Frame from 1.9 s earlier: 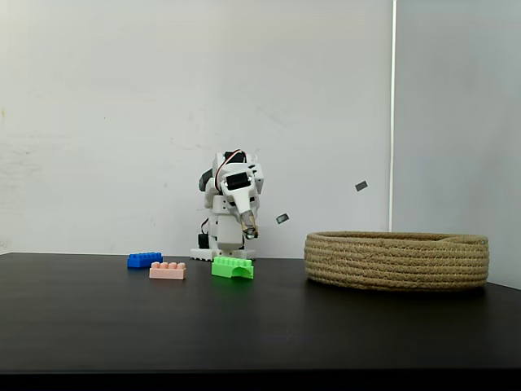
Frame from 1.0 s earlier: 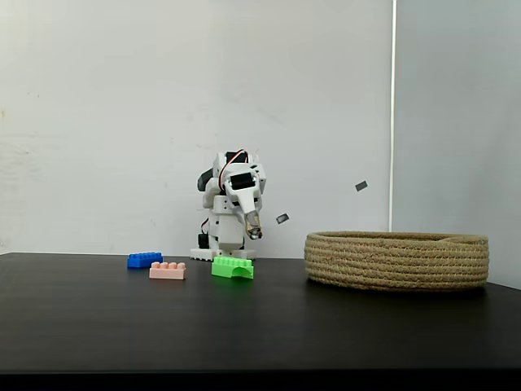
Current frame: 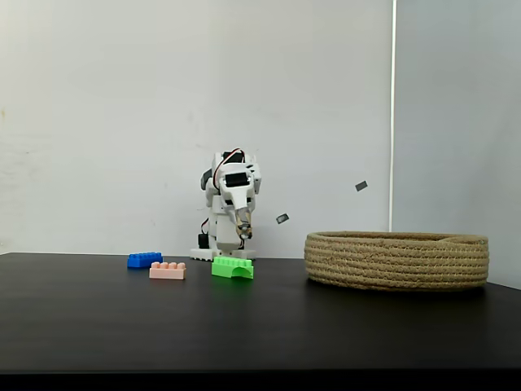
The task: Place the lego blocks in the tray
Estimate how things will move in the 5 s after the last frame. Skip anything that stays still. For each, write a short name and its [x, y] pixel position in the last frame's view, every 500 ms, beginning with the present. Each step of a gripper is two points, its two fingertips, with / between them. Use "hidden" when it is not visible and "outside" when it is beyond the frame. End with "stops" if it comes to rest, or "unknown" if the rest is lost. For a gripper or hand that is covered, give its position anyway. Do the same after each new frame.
green lego block: [233, 267] [233, 267] [233, 267] [233, 267] [233, 267] [276, 224] [356, 193] hidden hidden hidden hidden
gripper: [243, 234]/[242, 228] [245, 237]/[226, 217] [250, 254]/[215, 242] [243, 276]/[202, 270] [236, 286]/[218, 281] [277, 223]/[272, 218] [352, 197]/[349, 170] [289, 213]/[264, 183] [206, 251]/[166, 230] [184, 277]/[142, 263] [179, 287]/[160, 280]

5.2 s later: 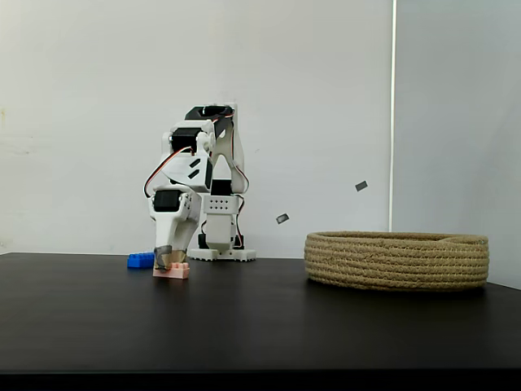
pink lego block: [171, 270] [191, 241] [294, 165] hidden hidden hidden hidden hidden hidden hidden hidden
gripper: [175, 286]/[166, 282] [195, 255]/[188, 251] [295, 170]/[288, 165] [322, 184]/[303, 164] [294, 203]/[272, 177] [208, 215]/[214, 189] [137, 219]/[157, 218] [125, 238]/[152, 240] [113, 253]/[140, 255] [124, 272]/[148, 277] [138, 280]/[159, 285]

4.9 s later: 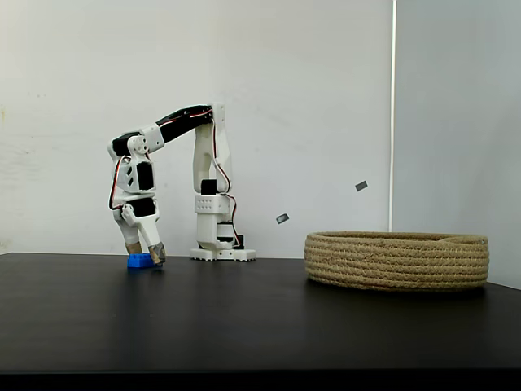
blue lego block: [145, 261] [146, 260] [192, 178] [265, 178] [337, 178] hidden hidden hidden hidden hidden hidden
gripper: [136, 279]/[160, 284] [141, 278]/[146, 279] [191, 195]/[192, 192] [302, 176]/[304, 170] [333, 187]/[339, 176] [315, 199]/[328, 173] [265, 203]/[268, 192] [226, 233]/[227, 219] [217, 238]/[217, 238] stops

